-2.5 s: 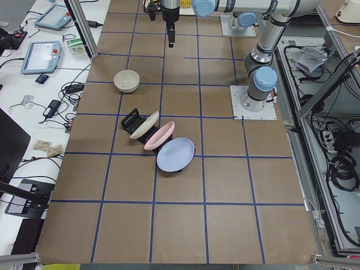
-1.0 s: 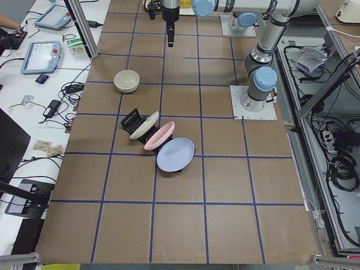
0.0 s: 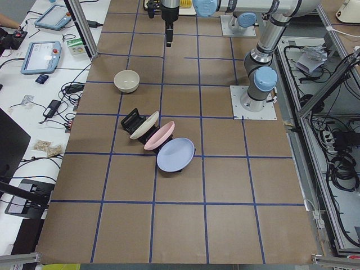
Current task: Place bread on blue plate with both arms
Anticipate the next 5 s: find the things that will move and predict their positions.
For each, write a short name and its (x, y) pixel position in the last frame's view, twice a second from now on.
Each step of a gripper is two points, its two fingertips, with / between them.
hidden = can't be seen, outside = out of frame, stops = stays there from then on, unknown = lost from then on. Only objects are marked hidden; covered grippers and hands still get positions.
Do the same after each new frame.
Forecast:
robot's left gripper: (167, 48)/(167, 37) (167, 70)/(163, 57) (183, 117)/(172, 103) (195, 148)/(181, 134) (193, 163)/(181, 149) (197, 168)/(186, 154) (195, 170)/(185, 159) (191, 168)/(188, 163) (186, 160)/(186, 160) (188, 153)/(188, 153) (188, 156)/(187, 155)
robot's right gripper: outside outside outside outside outside outside (180, 2)/outside (181, 5)/outside (183, 8)/(184, 2) (183, 7)/(184, 4) outside

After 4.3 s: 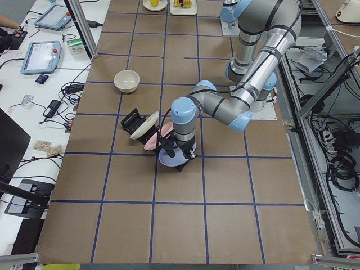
blue plate: (177, 151) (177, 151) (177, 151) (177, 151) (178, 150) (180, 148) (182, 133) (184, 105) (171, 82) (154, 61) (157, 55)
robot's left gripper: (187, 155)/(187, 155) (188, 153)/(188, 153) (188, 161)/(184, 155) (189, 163)/(184, 156) (187, 160)/(187, 160) (189, 160)/(189, 160) (193, 148)/(193, 148) (195, 117)/(195, 117) (175, 93)/(175, 93) (158, 71)/(158, 71) (164, 62)/(164, 62)
robot's right gripper: (183, 8)/(184, 2) (181, 4)/(182, 2) outside outside outside outside outside outside outside outside outside

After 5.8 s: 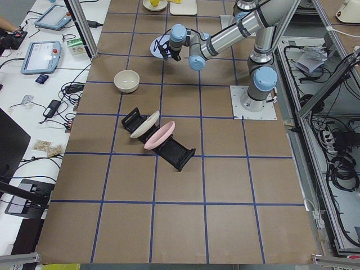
blue plate: (164, 47) (171, 54) stops
yellow ridged bread: (174, 0) (169, 6) (167, 19) (165, 32) (167, 41) (168, 51) (169, 53) (171, 55) stops
robot's left gripper: (174, 59)/(174, 59) (177, 62)/(177, 62) (171, 67)/(167, 60) (160, 66)/(157, 54) (166, 50)/(164, 38) (170, 43)/(168, 32) (169, 44)/(168, 33) (170, 44)/(168, 33) (168, 45)/(167, 34) stops
robot's right gripper: (171, 3)/(172, 3) (170, 10)/(171, 9) (168, 18)/(169, 17) (165, 34)/(165, 33) (168, 47)/(168, 46) (170, 53)/(170, 52) (172, 58)/(172, 57) (173, 58)/(173, 57) (172, 57)/(173, 53) (167, 44)/(170, 36) (164, 17)/(167, 11)

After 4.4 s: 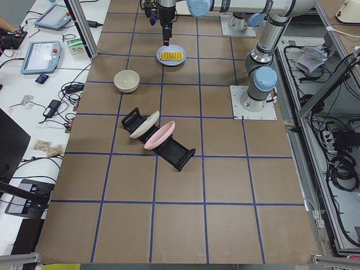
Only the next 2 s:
robot's right gripper: (168, 48)/(171, 40) (164, 22)/(167, 15) (169, 1)/outside outside outside

